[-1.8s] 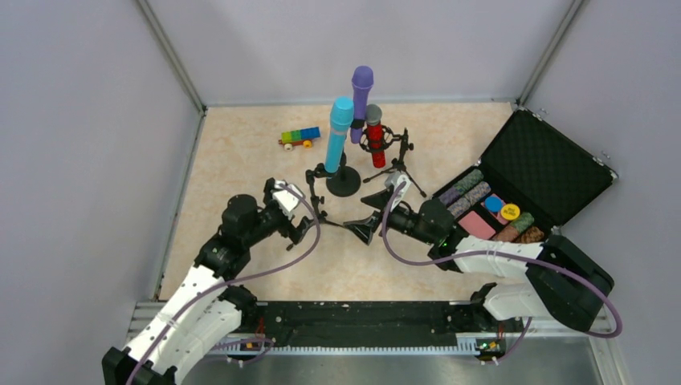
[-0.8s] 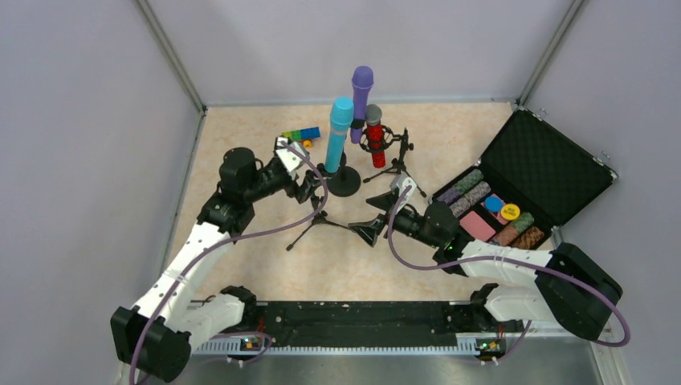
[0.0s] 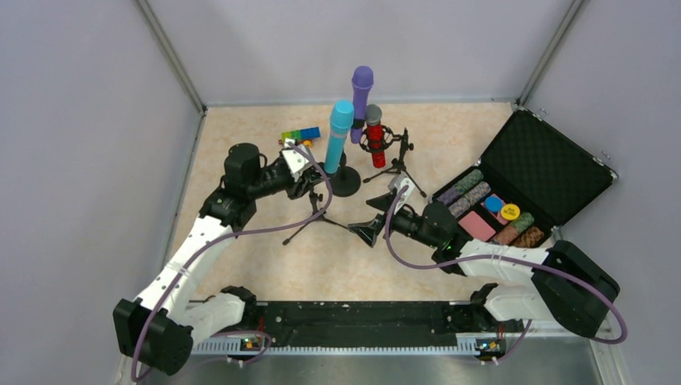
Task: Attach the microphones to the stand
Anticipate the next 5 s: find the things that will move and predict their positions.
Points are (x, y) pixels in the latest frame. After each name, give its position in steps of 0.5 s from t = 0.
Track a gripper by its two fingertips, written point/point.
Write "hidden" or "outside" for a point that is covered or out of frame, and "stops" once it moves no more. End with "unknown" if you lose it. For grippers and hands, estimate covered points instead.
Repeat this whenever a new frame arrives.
light blue microphone: (338, 136) (337, 135) (350, 140) (363, 148) (367, 152) (369, 152) (368, 152) (367, 151) (366, 147) (353, 141) (356, 146)
black tripod microphone stand: (318, 207) (318, 210) (332, 218) (334, 220) stops
robot's left gripper: (317, 165)/(323, 177) (317, 166)/(324, 178) (331, 173)/(337, 185) (338, 178)/(344, 191) (342, 181)/(348, 193) (342, 181)/(348, 193) (342, 181)/(348, 193) stops

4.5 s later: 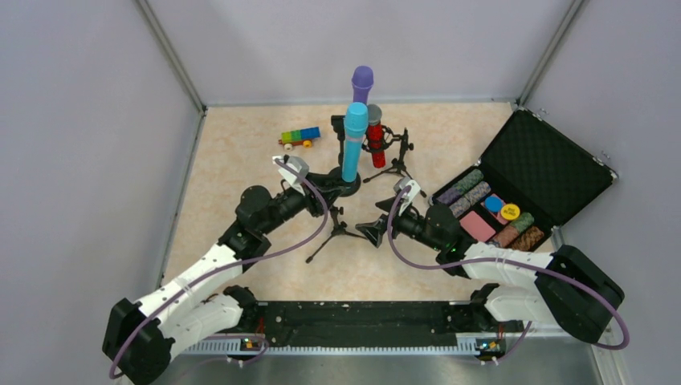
light blue microphone: (353, 140) (355, 145) (362, 147) (368, 148) (369, 148) (368, 147) (368, 146) (368, 145) (372, 144) (369, 155) (366, 169)
robot's left gripper: (335, 180)/(344, 188) (337, 182)/(345, 191) (326, 209)/(343, 231) (326, 189)/(337, 206) (347, 177)/(347, 177) (343, 181)/(343, 181) (343, 181)/(343, 181) (341, 181)/(341, 181) (345, 179)/(345, 179) (342, 181)/(342, 181) (340, 197)/(340, 197)

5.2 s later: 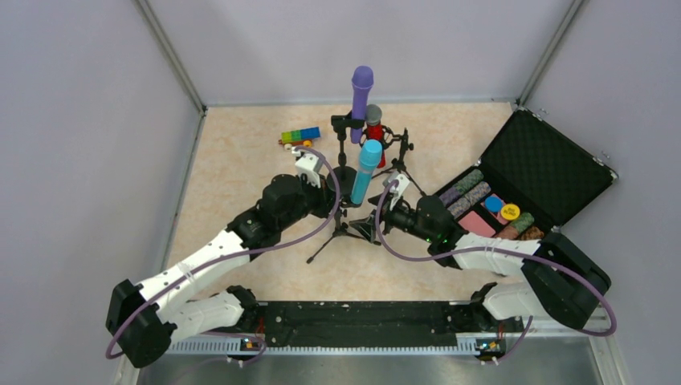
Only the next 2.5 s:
robot's left gripper: (340, 197)/(340, 197) (313, 191)/(340, 201) (302, 181)/(331, 189) (270, 185)/(296, 184) (254, 192)/(283, 193) (249, 188)/(278, 190)
robot's right gripper: (350, 221)/(368, 199) (352, 219)/(370, 197) (363, 220)/(381, 199) (401, 200)/(425, 190) (443, 189)/(475, 187) (454, 195)/(487, 197)

